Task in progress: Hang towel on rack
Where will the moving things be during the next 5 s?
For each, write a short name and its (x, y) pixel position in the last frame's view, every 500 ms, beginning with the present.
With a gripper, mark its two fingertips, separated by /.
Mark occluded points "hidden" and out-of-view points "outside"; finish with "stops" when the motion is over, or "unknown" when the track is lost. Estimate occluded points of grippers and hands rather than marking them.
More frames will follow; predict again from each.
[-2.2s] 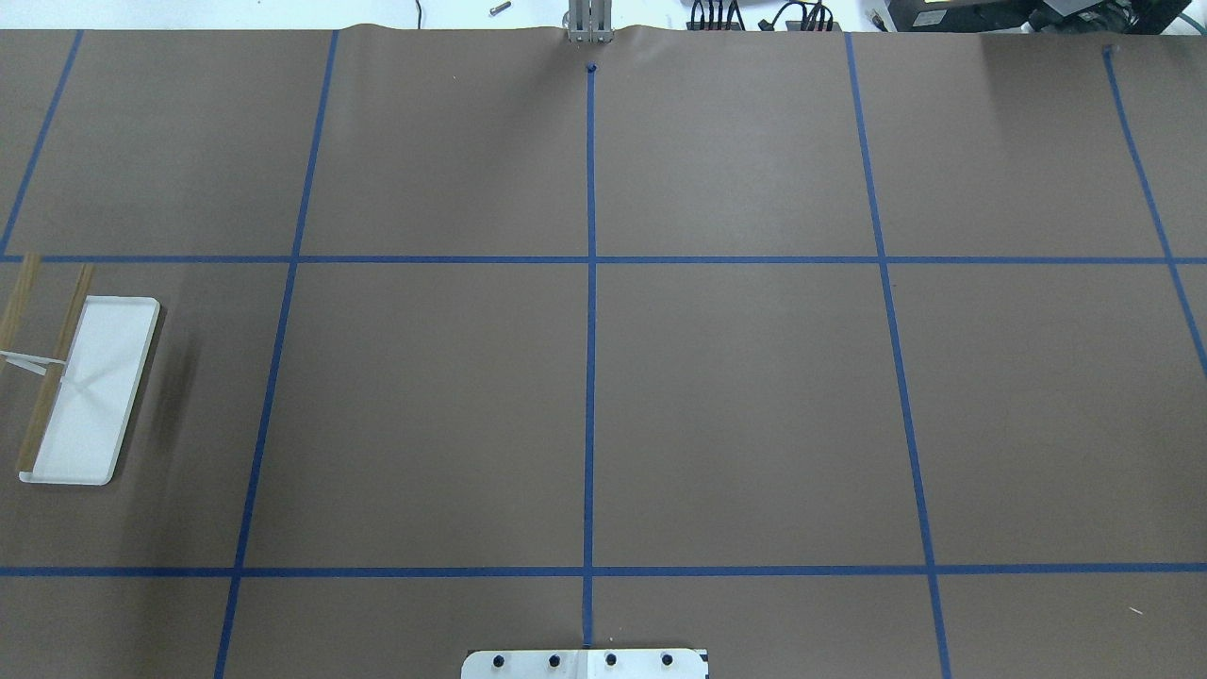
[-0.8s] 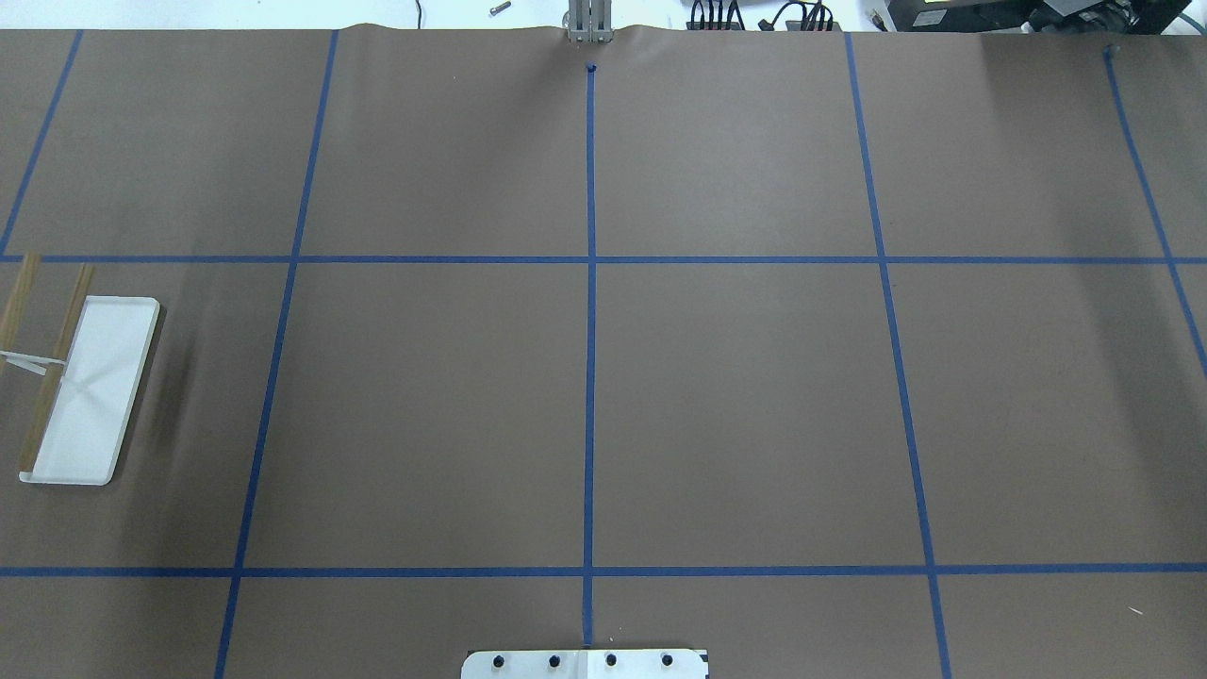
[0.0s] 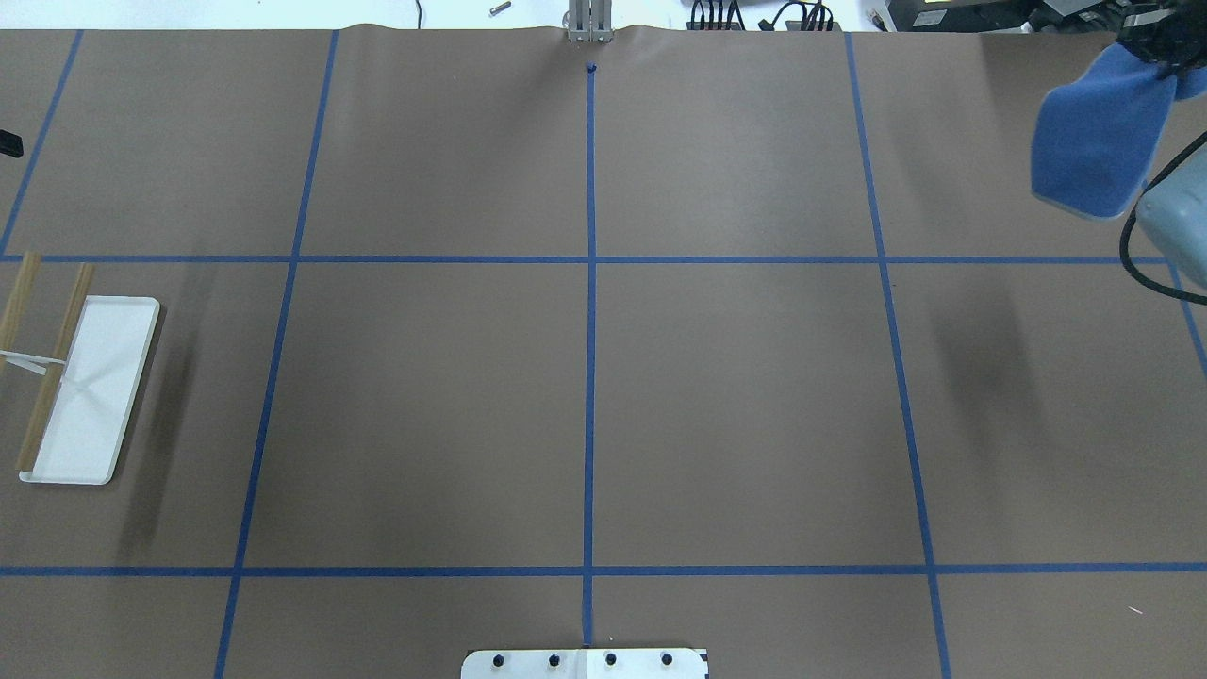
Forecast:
blue towel: (1105, 128) (948, 155) (815, 170) (749, 166) (691, 166) (649, 170) (608, 174) (579, 177) (548, 184) (520, 192) (500, 196)
robot's left gripper: outside/(21, 151) (48, 160)/(102, 121) (156, 150)/(209, 100) (252, 158)/(294, 88) (388, 188)/(415, 129) (430, 197)/(448, 130) (464, 214)/(461, 123) (479, 232)/(466, 141) (494, 255)/(484, 161) stops
robot's right gripper: (1171, 67)/(1173, 67) (990, 103)/(992, 103) (851, 116)/(852, 116) (765, 115)/(767, 115) (714, 109)/(715, 108) (670, 112)/(672, 111) (625, 122)/(627, 121) (598, 126)/(600, 125) (567, 137)/(569, 136) (537, 144)/(538, 144) (518, 142)/(519, 142)

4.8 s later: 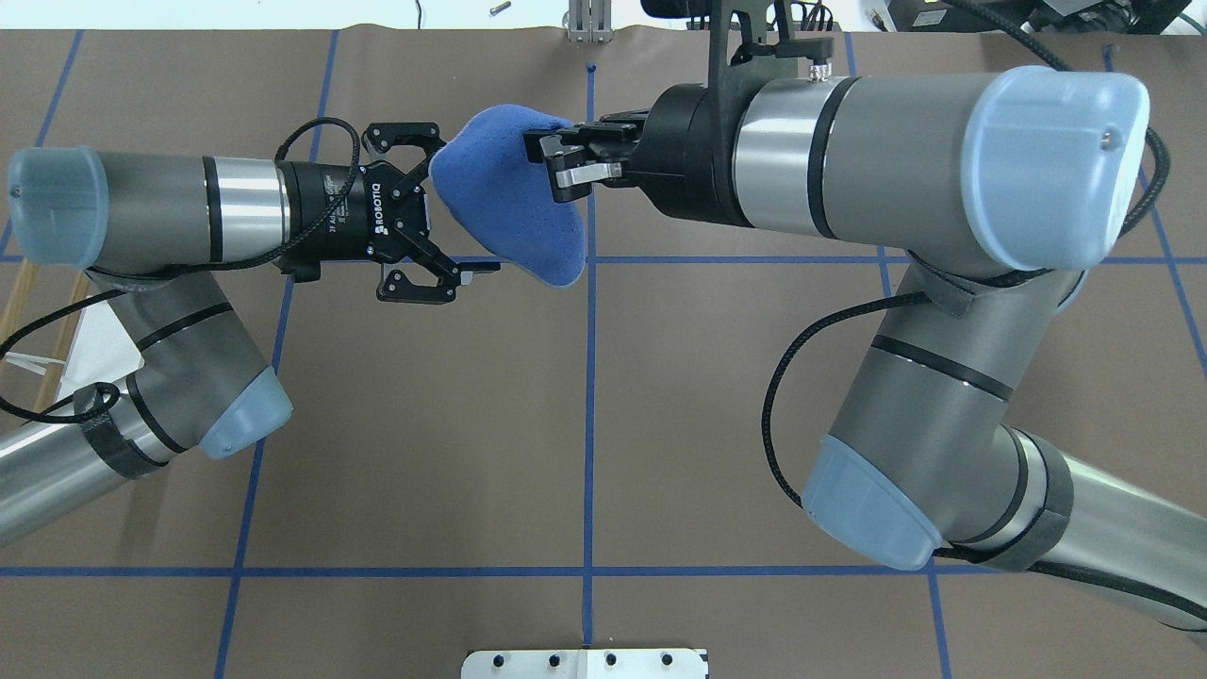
blue towel: (511, 192) (486, 201) (473, 196) (463, 202) (462, 202) (466, 223) (395, 245) (238, 233) (125, 251) (38, 279) (22, 259)
robot's left gripper: (496, 263)/(487, 168) (488, 269)/(479, 173) (465, 287)/(458, 191) (465, 288)/(458, 191) (473, 256)/(471, 230) (449, 251)/(449, 248) (382, 236)/(382, 233) (219, 209)/(219, 207) (90, 226)/(91, 225) (1, 197)/(2, 197) outside
robot's right gripper: (527, 143)/(529, 142) (505, 145)/(506, 145) (492, 144)/(493, 143) (480, 154)/(481, 153) (478, 156)/(480, 155) (494, 155)/(501, 151) (513, 155)/(582, 124) (549, 140)/(624, 119) (574, 136)/(648, 118) (607, 125)/(680, 109) (760, 107)/(829, 97)

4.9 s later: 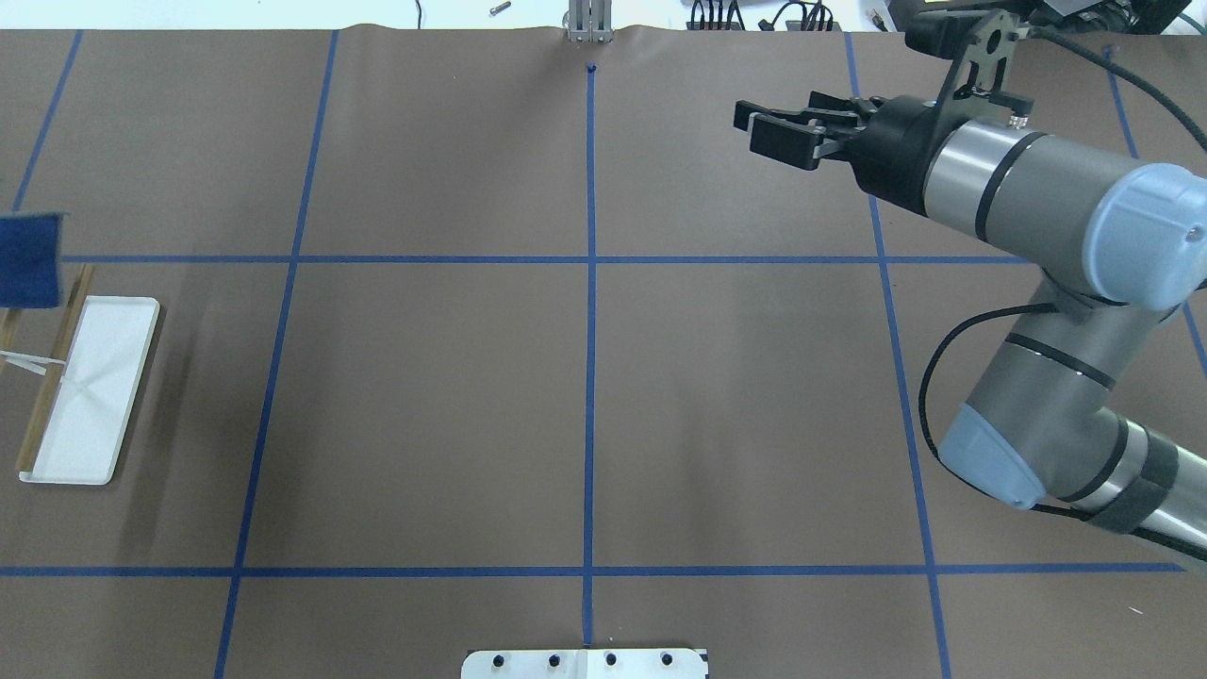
blue towel: (19, 260) (30, 247) (8, 199) (14, 165) (33, 127) (42, 113) (79, 207) (46, 321) (38, 356) (40, 368) (43, 381)
robot's left gripper: outside outside outside outside outside outside (38, 126)/(41, 127) outside outside outside outside
robot's right gripper: (732, 108)/(802, 97) (851, 103)/(921, 97) (863, 102)/(934, 97) stops

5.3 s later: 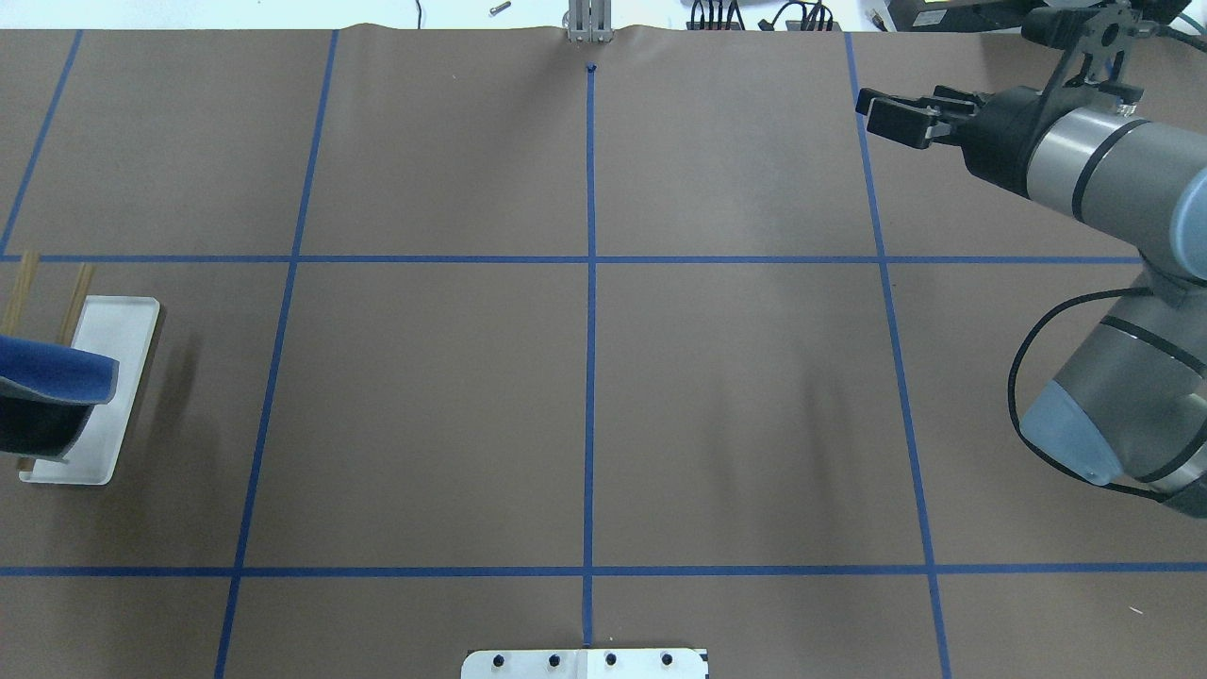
robot's right gripper: (862, 94)/(932, 91) (868, 88)/(938, 85) (962, 59)/(1030, 61) (1118, 36)/(1193, 29) outside outside outside outside outside outside outside

